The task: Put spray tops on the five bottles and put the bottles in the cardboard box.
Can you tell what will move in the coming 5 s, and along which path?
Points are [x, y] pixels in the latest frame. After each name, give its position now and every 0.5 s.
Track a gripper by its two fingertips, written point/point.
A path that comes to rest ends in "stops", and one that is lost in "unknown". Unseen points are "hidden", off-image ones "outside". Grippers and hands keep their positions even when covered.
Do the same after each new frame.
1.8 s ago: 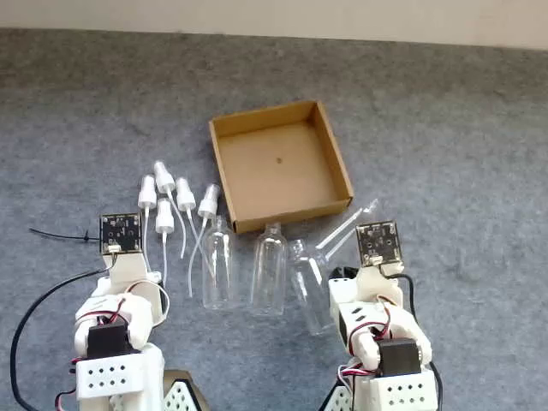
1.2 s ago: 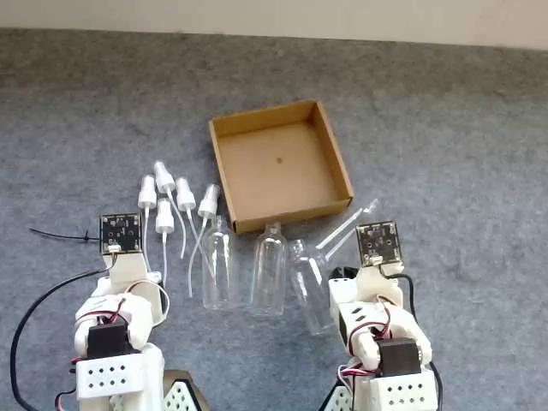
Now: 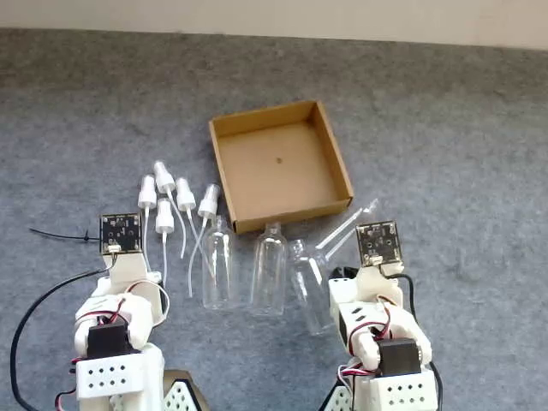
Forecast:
clear plastic bottle: hidden hidden hidden [390, 283] [390, 281] [427, 277] [459, 268] [467, 258] [463, 249] stops
right gripper: [360, 270]/[366, 269] [359, 270]/[365, 269] [359, 264]/[377, 264] [376, 249]/[404, 249] [375, 262]/[405, 262] [415, 267]/[446, 270] [444, 263]/[475, 267] [449, 256]/[482, 256] [444, 244]/[479, 241] stops

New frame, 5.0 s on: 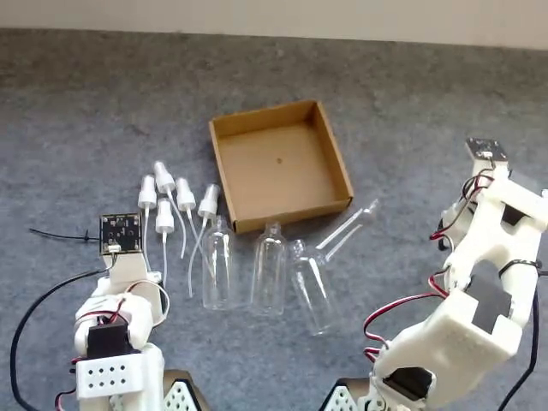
clear plastic bottle: [461, 247] [461, 247] hidden hidden hidden hidden hidden hidden [328, 162] [297, 196] [299, 203]
white spray top with tube: [147, 218] [147, 218] [147, 218] [147, 218] [147, 218] [145, 218] [129, 203] [118, 157] [183, 98] [274, 70] [315, 94]
left gripper: [129, 267]/[134, 267] [138, 269]/[144, 271] [99, 235]/[111, 239] [102, 191]/[125, 197] [118, 186]/[144, 191] [133, 190]/[156, 193] [123, 172]/[138, 174] [107, 118]/[127, 120] [181, 42]/[213, 49] [275, 14]/[313, 27] [315, 46]/[348, 60]
right gripper: [441, 245]/[477, 240] [439, 246]/[477, 240] [423, 218]/[458, 210] [415, 240]/[449, 230] [414, 251]/[448, 241] [414, 255]/[448, 245] [417, 244]/[451, 233] [398, 201]/[435, 190] [303, 160]/[345, 144] [272, 190]/[313, 169] [274, 194]/[314, 173]

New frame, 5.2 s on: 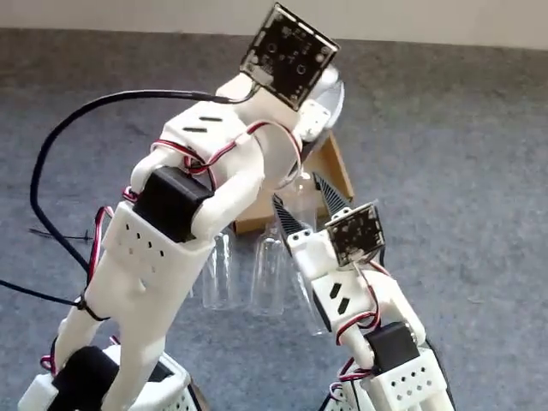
white spray top with tube: [314, 110] [309, 157] [303, 158] [301, 160] [301, 165] [303, 162] [305, 163] [305, 163] [305, 163] [303, 164] [302, 167]
left gripper: [312, 67]/[342, 80] [304, 127]/[330, 141] [296, 128]/[322, 143] [294, 124]/[324, 134] [281, 91]/[311, 98] [277, 104]/[295, 112] [283, 109]/[298, 117] [287, 84]/[298, 90] [303, 81]/[314, 86] [308, 93]/[319, 98] [305, 110]/[315, 116]
right gripper: [273, 194]/[313, 173] [275, 205]/[318, 179] [277, 206]/[318, 182] [280, 198]/[323, 178] stops

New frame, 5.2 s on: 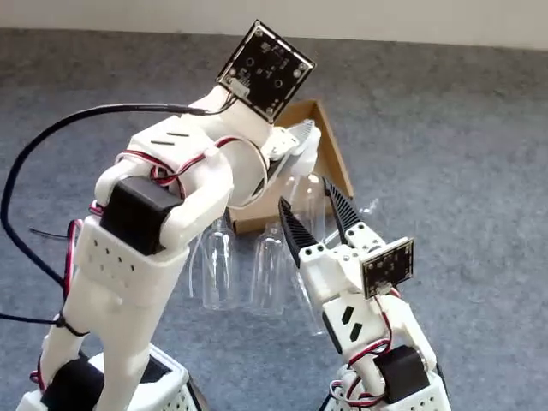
clear plastic bottle: [304, 206] [306, 191] [307, 174] [290, 168] [256, 171] [241, 157] [251, 123] [240, 124] [240, 127] [239, 127] [235, 130]
white spray top with tube: [302, 169] [301, 151] [300, 131] [283, 126] [251, 131] [240, 120] [252, 90] [239, 95] [241, 99] [240, 99] [234, 102]
left gripper: [303, 116]/[313, 121] [267, 148]/[277, 153] [229, 183]/[239, 188] [215, 200]/[226, 205] [223, 202]/[233, 207] [225, 202]/[235, 207] [200, 193]/[210, 197] [160, 182]/[170, 185] stops
right gripper: [280, 196]/[323, 176] [280, 182]/[324, 162] [281, 166]/[325, 147] [265, 163]/[308, 143] [235, 170]/[275, 148] [223, 156]/[260, 136] [233, 118]/[268, 106] [223, 118]/[256, 108] [225, 122]/[256, 112] [224, 123]/[255, 113] [218, 129]/[252, 113]

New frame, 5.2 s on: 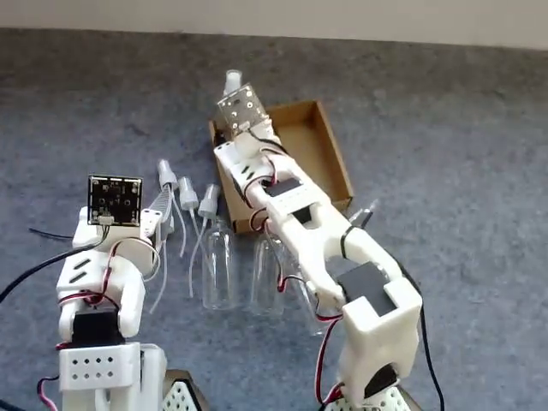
clear plastic bottle: [342, 234] [342, 234] [342, 234] [343, 235] [352, 244] [403, 253] [407, 257] stops
clear plastic bottle: [313, 289] [313, 289] [313, 289] [313, 289] [313, 289] [324, 285] stops
left gripper: [160, 182]/[170, 185] [160, 182]/[170, 185] [160, 182]/[170, 185] [160, 182]/[170, 185] [160, 182]/[170, 185] [161, 183]/[170, 186] [162, 185]/[172, 188] [165, 188]/[175, 190] [166, 189]/[175, 191] [165, 189]/[175, 192] [142, 195]/[161, 199]
right gripper: [215, 131]/[251, 114] [263, 156]/[299, 146] [311, 182]/[347, 178] [348, 207]/[384, 209] [344, 233]/[377, 235] [416, 249]/[445, 246] [430, 253]/[459, 248] [431, 223]/[463, 222] [418, 223]/[452, 222] [402, 232]/[436, 230] [383, 228]/[417, 222]

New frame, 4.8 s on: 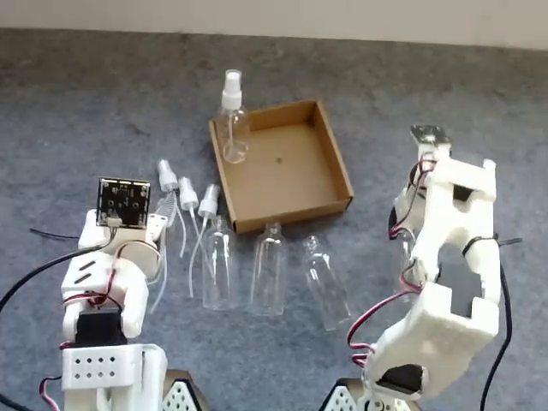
clear plastic bottle: [409, 255] hidden hidden hidden hidden hidden hidden [271, 228] [273, 232] stops
white spray top with tube: [164, 242] [164, 242] [164, 242] [164, 242] [150, 221] [137, 200] [157, 151] [203, 106] [278, 102] [283, 104] [287, 105]
left gripper: [165, 189]/[175, 192] [106, 204]/[140, 209] [146, 205]/[175, 211] [150, 212]/[175, 216] [139, 193]/[160, 196] [129, 173]/[146, 176] [146, 113]/[175, 116] [192, 55]/[232, 60] [275, 53]/[313, 62] [283, 56]/[320, 64] [288, 57]/[324, 66]
right gripper: [393, 238]/[426, 235] [367, 214]/[403, 204] [371, 257]/[406, 240] [370, 264]/[405, 245] [368, 263]/[403, 244] [367, 263]/[402, 244] [304, 242]/[339, 219] [242, 222]/[277, 195] stops

